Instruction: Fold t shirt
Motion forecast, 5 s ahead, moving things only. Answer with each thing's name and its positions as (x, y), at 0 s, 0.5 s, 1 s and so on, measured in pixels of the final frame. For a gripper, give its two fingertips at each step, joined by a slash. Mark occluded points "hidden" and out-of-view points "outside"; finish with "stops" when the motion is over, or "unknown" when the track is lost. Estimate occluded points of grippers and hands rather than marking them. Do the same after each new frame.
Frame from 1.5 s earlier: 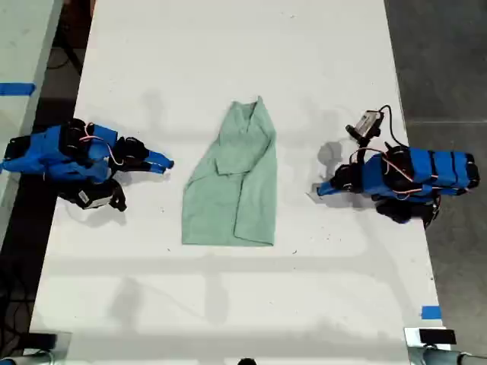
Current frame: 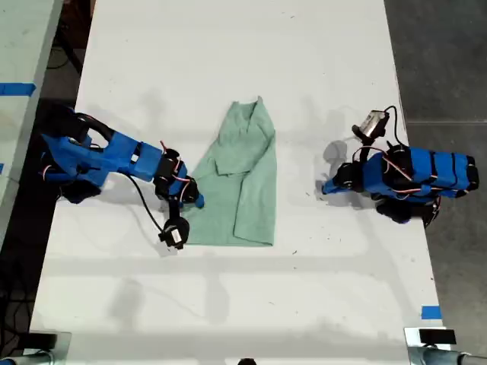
robot's left gripper: (189, 207)/(202, 207) (188, 204)/(188, 204) (218, 203)/(218, 203) (246, 203)/(259, 206) (231, 203)/(245, 203) (218, 195)/(234, 193) (164, 158)/(164, 158) (171, 167)/(171, 167) stops

